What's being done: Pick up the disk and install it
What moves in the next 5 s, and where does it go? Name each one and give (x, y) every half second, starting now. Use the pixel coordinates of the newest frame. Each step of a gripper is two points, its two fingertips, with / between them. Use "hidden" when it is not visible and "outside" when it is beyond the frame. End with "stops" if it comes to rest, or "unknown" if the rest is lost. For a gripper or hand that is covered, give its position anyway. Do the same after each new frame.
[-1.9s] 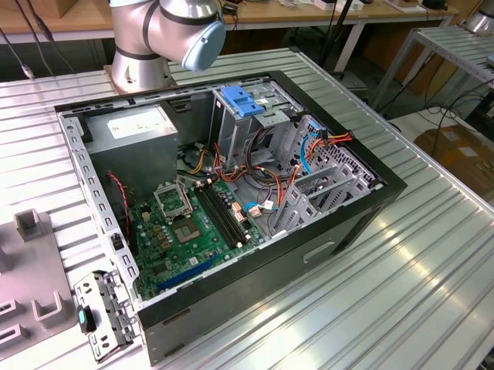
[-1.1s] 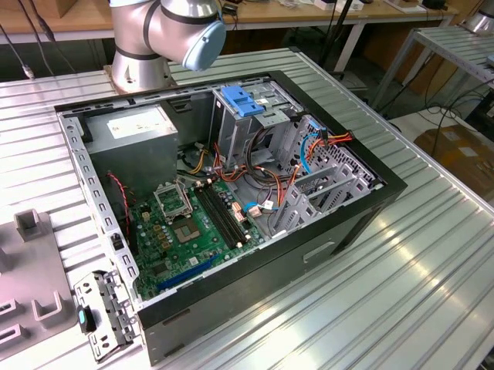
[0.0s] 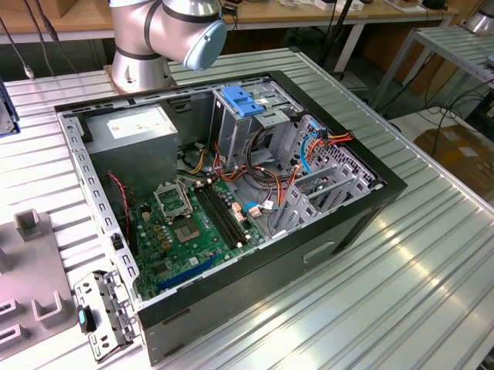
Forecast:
hard disk in blue caddy: (3, 108) (4, 100) (5, 92) (7, 84) (8, 76) (12, 71) (15, 69) (17, 70) (19, 72) (22, 72) (29, 71)

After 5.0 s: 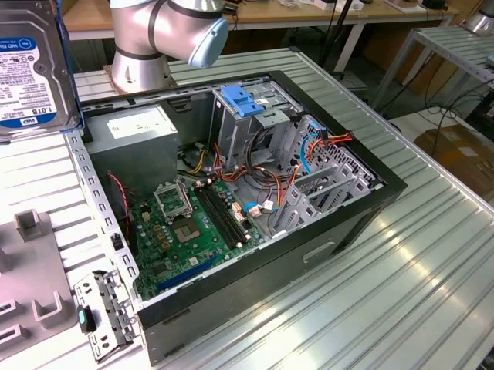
hard disk in blue caddy: (29, 71) (36, 71) (41, 71) (42, 70) (42, 71) (44, 72) (49, 71) (53, 71) (58, 70) (65, 69) (73, 68)
gripper: outside outside outside outside outside outside outside outside (5, 33)/(9, 48) (16, 32)/(20, 47) (26, 32)/(30, 46)

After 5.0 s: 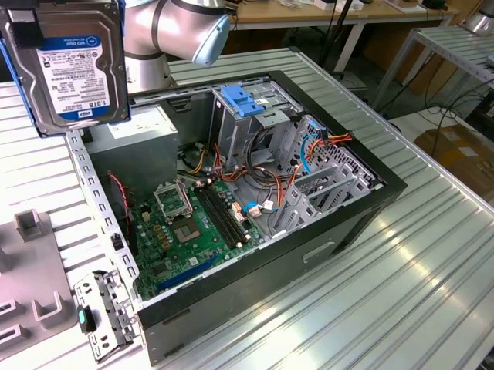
hard disk in blue caddy: (73, 68) (83, 66) (94, 65) (102, 64) (110, 64) (119, 64) (129, 64) (139, 63) (149, 62) (158, 62) (168, 61)
gripper: (26, 32)/(30, 46) (36, 31)/(41, 45) (50, 30)/(55, 44) (64, 29)/(70, 43) (74, 30)/(80, 43) (79, 31)/(86, 44) (93, 31)/(100, 44) (107, 30)/(115, 43) (123, 30)/(131, 42) (135, 29)/(143, 41) (139, 29)/(148, 41)

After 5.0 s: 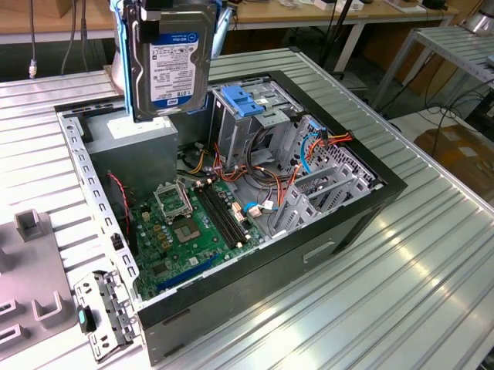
hard disk in blue caddy: (168, 61) (170, 61) (171, 62) (173, 63) (174, 64) (176, 66) (178, 67) (186, 67) (198, 66) (200, 67) (203, 69)
gripper: (139, 29)/(148, 41) (141, 29)/(150, 40) (142, 29)/(151, 41) (143, 30)/(152, 42) (144, 32)/(153, 44) (146, 34)/(154, 46) (147, 36)/(156, 48) (154, 36)/(163, 49) (169, 35)/(178, 47) (173, 35)/(183, 47) (176, 38)/(185, 50)

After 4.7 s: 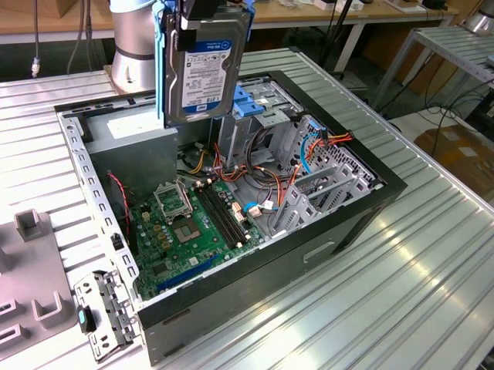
hard disk in blue caddy: (201, 67) (204, 70) (208, 75) (214, 81) (220, 88) (224, 92) (232, 95) (239, 98) (245, 103) (251, 107) (261, 110)
gripper: (174, 36)/(184, 48) (177, 39)/(187, 52) (181, 44)/(191, 57) (187, 51)/(198, 64) (192, 56)/(203, 70) (198, 63)/(209, 77) (205, 67)/(217, 81) (215, 67)/(227, 80) (217, 69)/(229, 83) (223, 77)/(236, 91) (237, 81)/(250, 96)

